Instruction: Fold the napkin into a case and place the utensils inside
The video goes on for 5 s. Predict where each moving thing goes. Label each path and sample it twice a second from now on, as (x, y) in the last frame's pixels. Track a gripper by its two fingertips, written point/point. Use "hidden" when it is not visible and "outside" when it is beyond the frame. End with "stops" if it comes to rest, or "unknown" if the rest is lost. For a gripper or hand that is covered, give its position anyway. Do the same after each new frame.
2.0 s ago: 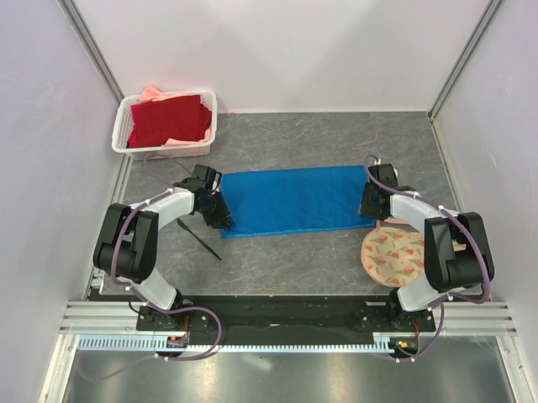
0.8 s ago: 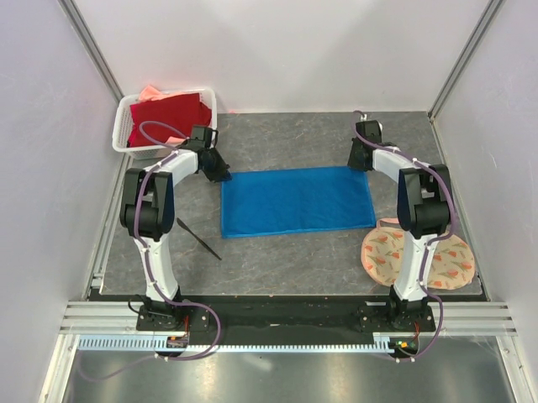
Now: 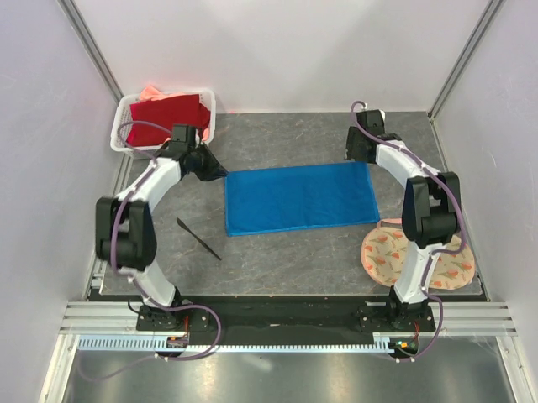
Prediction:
robot's left gripper: (226, 174)/(227, 173) (223, 196)/(228, 193) (248, 215)/(252, 213) (250, 215)/(253, 213) (250, 215)/(254, 213) (257, 216)/(261, 214) (275, 209)/(278, 207) (295, 206)/(298, 204) (309, 209)/(311, 208) (308, 207)/(310, 206) (307, 191)/(309, 190)
robot's right gripper: (351, 157)/(369, 159) (313, 182)/(335, 182) (368, 189)/(383, 192) (370, 197)/(379, 198) (370, 196)/(373, 197) (364, 196)/(364, 196) (363, 193)/(363, 193) (369, 190)/(369, 190) (369, 187)/(369, 187) (374, 187)/(374, 187) (378, 192)/(378, 192)

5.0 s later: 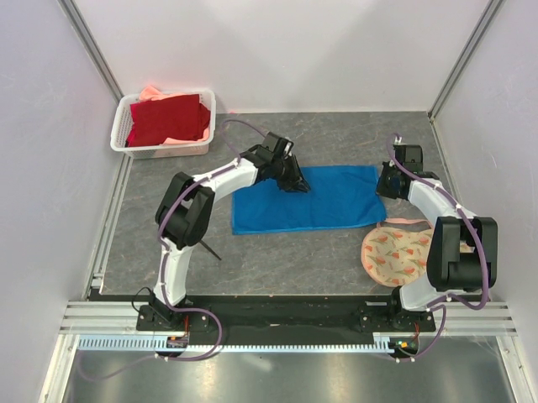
blue cloth napkin: (308, 198) (312, 199) (302, 199) (289, 200) (282, 199) (278, 200) stops
robot's left gripper: (307, 191)/(309, 190) (319, 203)/(321, 202) (315, 202)/(317, 201) (263, 205)/(265, 203) (252, 221)/(254, 220) (249, 234)/(251, 233) (250, 234)/(251, 233) (250, 234)/(251, 233) (247, 232)/(248, 231) (233, 220)/(235, 219) (228, 216)/(230, 215)
robot's right gripper: (378, 192)/(378, 192) (375, 186)/(375, 186) (344, 174)/(344, 174) (316, 174)/(316, 174) (280, 184)/(280, 184) (267, 188)/(267, 188) (257, 193)/(257, 193) (250, 194)/(250, 194) (249, 198)/(249, 198) (247, 203)/(247, 203) (241, 205)/(247, 206)

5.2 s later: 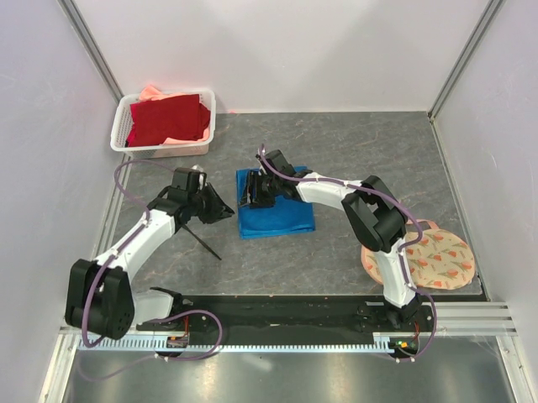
robot's left gripper: (231, 214)/(233, 212) (237, 222)/(242, 219) (240, 232)/(246, 228) (239, 236)/(245, 232) (239, 235)/(244, 232) (241, 231)/(244, 229) (245, 224)/(245, 224) (244, 230)/(244, 230) (243, 237)/(243, 237) (243, 231)/(245, 230) (245, 239)/(245, 239)
robot's right gripper: (240, 205)/(250, 207) (278, 205)/(288, 207) (285, 208)/(295, 208) (290, 208)/(300, 209) (291, 210)/(301, 211) (291, 212)/(301, 213) (297, 217)/(304, 218) (303, 223)/(306, 223) (308, 227)/(310, 228) (306, 226)/(309, 226) (309, 233)/(311, 233)

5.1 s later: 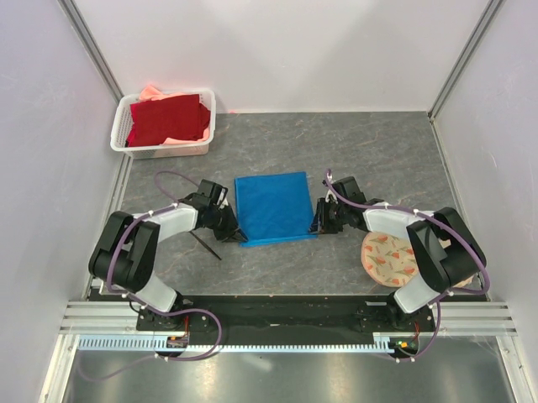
blue cloth napkin: (275, 208) (276, 211) (277, 211) (279, 211) (280, 213) (281, 213) (280, 214) (280, 217) (279, 221) (279, 225) (280, 228)
robot's left gripper: (246, 240)/(246, 240) (249, 207)/(250, 207) (242, 192)/(242, 191) (239, 193)/(239, 193) (239, 194)/(240, 193) (240, 197)/(240, 197) (251, 187)/(252, 186) (251, 210)/(252, 210) (258, 235)/(259, 235) (277, 253)/(278, 253) (269, 234)/(270, 234)
robot's right gripper: (310, 231)/(313, 232) (310, 215)/(317, 216) (310, 230)/(312, 230) (318, 226)/(320, 226) (300, 186)/(306, 187) (290, 176)/(290, 176) (289, 177)/(291, 177) (289, 206)/(289, 206) (297, 222)/(297, 222) (288, 199)/(288, 199) (301, 229)/(303, 229)

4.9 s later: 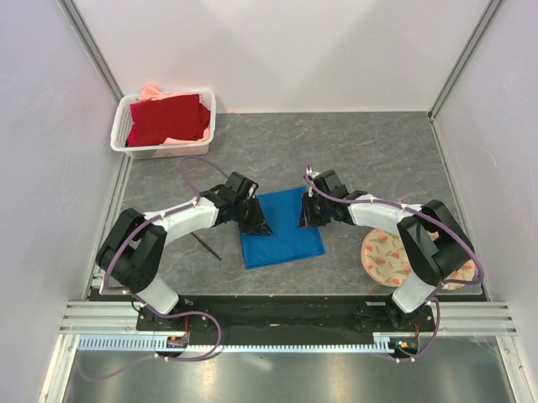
robot's left gripper: (271, 233)/(271, 233) (274, 249)/(275, 249) (283, 241)/(284, 240) (275, 237)/(276, 237) (272, 241)/(273, 241) (270, 243)/(272, 243) (270, 244)/(272, 243) (274, 249)/(275, 248) (281, 249)/(282, 249) (247, 227)/(248, 227) (238, 233)/(240, 232)
robot's right gripper: (299, 225)/(302, 225) (299, 221)/(303, 220) (312, 219)/(321, 220) (320, 238)/(326, 239) (319, 241)/(323, 242) (318, 241)/(323, 242) (319, 241)/(323, 242) (325, 236)/(325, 236) (325, 235)/(325, 235) (284, 213)/(284, 213) (257, 212)/(257, 212)

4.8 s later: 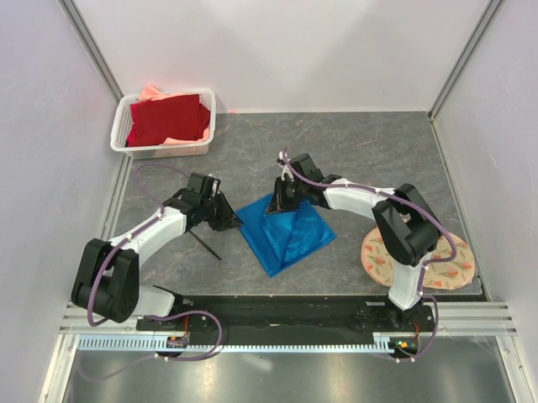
robot's left gripper: (241, 224)/(242, 223) (236, 233)/(237, 232) (230, 231)/(232, 230) (229, 231)/(230, 230) (234, 223)/(236, 222) (258, 217)/(259, 216) (263, 238)/(265, 238) (263, 243)/(264, 243) (252, 223)/(253, 222) stops
robot's right gripper: (267, 212)/(267, 212) (249, 211)/(249, 211) (243, 208)/(243, 208) (242, 213)/(242, 213) (238, 210)/(246, 210) (277, 187)/(283, 188) (285, 191)/(289, 192) (285, 196)/(294, 197) (265, 251)/(268, 250) (258, 259)/(261, 258) (269, 268)/(271, 268)

